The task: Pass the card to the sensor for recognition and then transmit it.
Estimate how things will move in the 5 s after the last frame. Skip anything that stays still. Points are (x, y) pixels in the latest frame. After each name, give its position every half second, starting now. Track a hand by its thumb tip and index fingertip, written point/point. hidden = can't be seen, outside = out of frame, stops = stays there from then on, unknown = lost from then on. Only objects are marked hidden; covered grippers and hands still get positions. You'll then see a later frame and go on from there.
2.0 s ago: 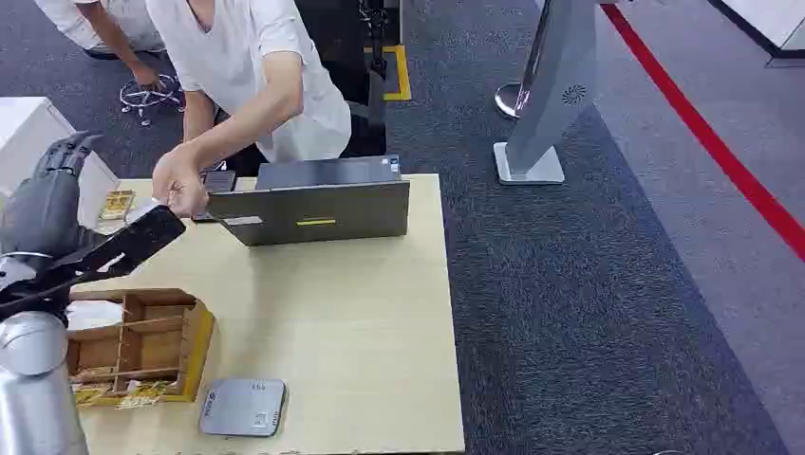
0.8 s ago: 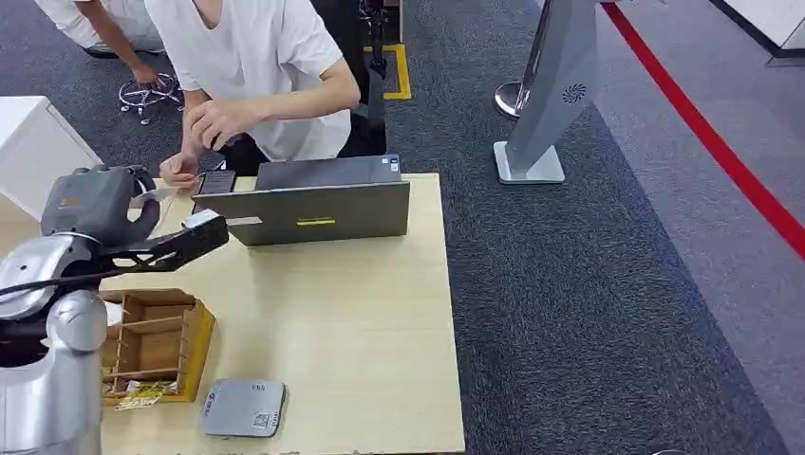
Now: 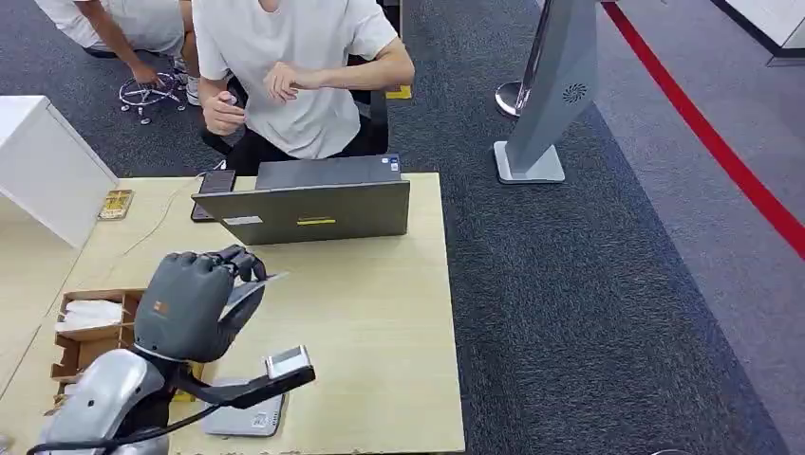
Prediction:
white card: (255, 289) (253, 341) (233, 366) (240, 383) (209, 314) (179, 245) (167, 217) (161, 198) hidden hidden (159, 196)
robot hand: (258, 288)/(262, 274) (259, 342)/(264, 327) (239, 371)/(239, 356) (238, 390)/(239, 376) (213, 319)/(213, 306) (189, 249)/(188, 235) (174, 210)/(161, 166) (161, 179)/(134, 98) (167, 166)/(137, 49) (225, 274)/(220, 184) (233, 392)/(235, 302)
human hand on the left: (234, 99)/(243, 113) (286, 64)/(301, 70) (282, 85)/(294, 98) (283, 101)/(301, 126) (242, 115)/(258, 138) (201, 130)/(215, 150) (180, 145)/(187, 163) (164, 160)/(163, 176) (156, 176)/(145, 181) (165, 178)/(150, 185) (254, 98)/(265, 126)
human hand on the right: (272, 90)/(265, 80) (270, 55)/(263, 70) (264, 88)/(257, 101) (264, 108)/(253, 121) (277, 128)/(272, 139) (290, 148)/(291, 157) (296, 152)/(297, 161) (299, 152)/(300, 161) (298, 151)/(302, 161) (297, 150)/(299, 160) (274, 107)/(265, 127)

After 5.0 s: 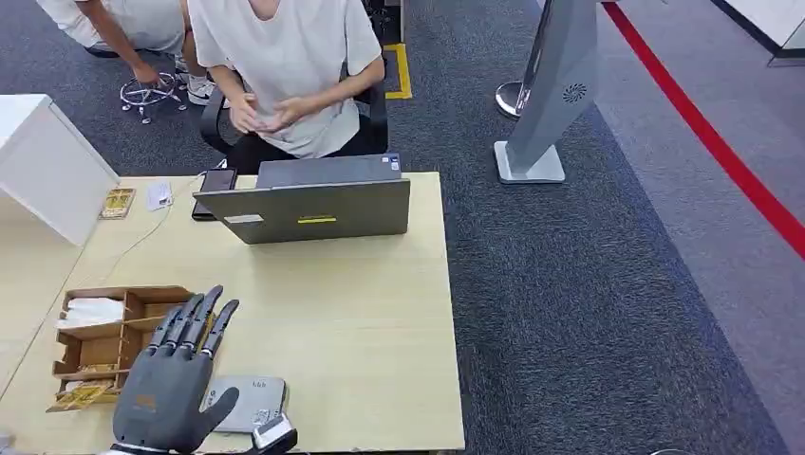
robot hand: (233, 392)/(235, 302) (216, 417)/(206, 327) (201, 432)/(185, 344) (184, 439)/(160, 354) (164, 445)/(129, 364) (150, 445)/(106, 368) (146, 436)/(94, 363) (160, 426)/(113, 355) (165, 423)/(119, 353) (168, 419)/(121, 350) (158, 410)/(110, 343)
human hand on the left: (254, 98)/(265, 126) (282, 101)/(291, 122) (292, 100)/(303, 118) (289, 102)/(301, 118) (286, 109)/(299, 122) (282, 113)/(293, 126) (275, 114)/(283, 128) (272, 121)/(282, 134) (269, 122)/(276, 140) (266, 124)/(272, 146) (264, 132)/(270, 153)
human hand on the right: (274, 107)/(265, 127) (281, 101)/(274, 122) (281, 98)/(276, 118) (281, 98)/(275, 119) (281, 100)/(275, 122) (278, 103)/(272, 127) (268, 108)/(262, 132) (262, 119)/(257, 134) (267, 124)/(262, 141) (270, 128)/(266, 148) (262, 132)/(258, 153)

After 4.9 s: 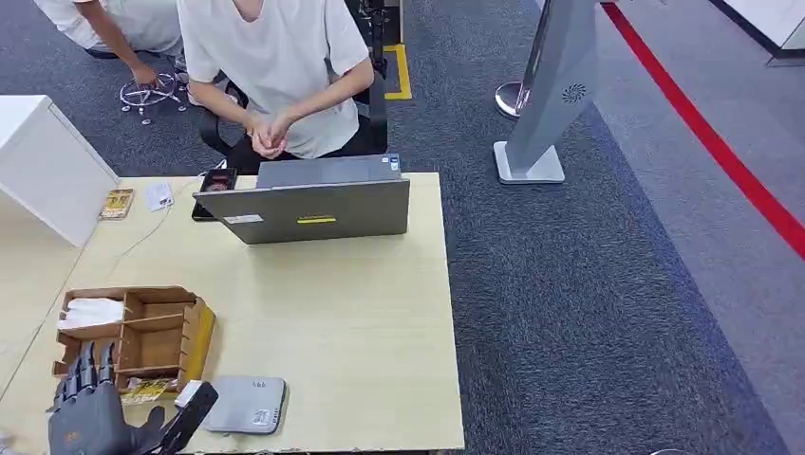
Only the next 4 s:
yellow card packet: (143, 393) (143, 393) (148, 388) (150, 386) (156, 382) (146, 336) (145, 250) (159, 155) (172, 60)
robot hand: (159, 410)/(111, 343) (157, 408)/(108, 343) (151, 395)/(133, 367) (148, 390)/(143, 378) (146, 386)/(141, 372) (137, 342)/(134, 329) (136, 272)/(126, 245) (144, 200)/(119, 150) (151, 128)/(112, 54)
human hand on the left: (264, 128)/(274, 150) (263, 150)/(252, 166) (265, 151)/(255, 164) (268, 152)/(261, 165) (270, 152)/(265, 166) (270, 152)/(265, 166) (273, 152)/(267, 166) (278, 151)/(268, 165) (283, 150)/(270, 165)
human hand on the right: (269, 129)/(267, 150) (234, 145)/(221, 165) (225, 151)/(213, 168) (214, 156)/(203, 176) (208, 155)/(198, 179) (205, 156)/(199, 180) (197, 138)/(193, 157) (189, 104)/(181, 117) (180, 70)/(169, 77)

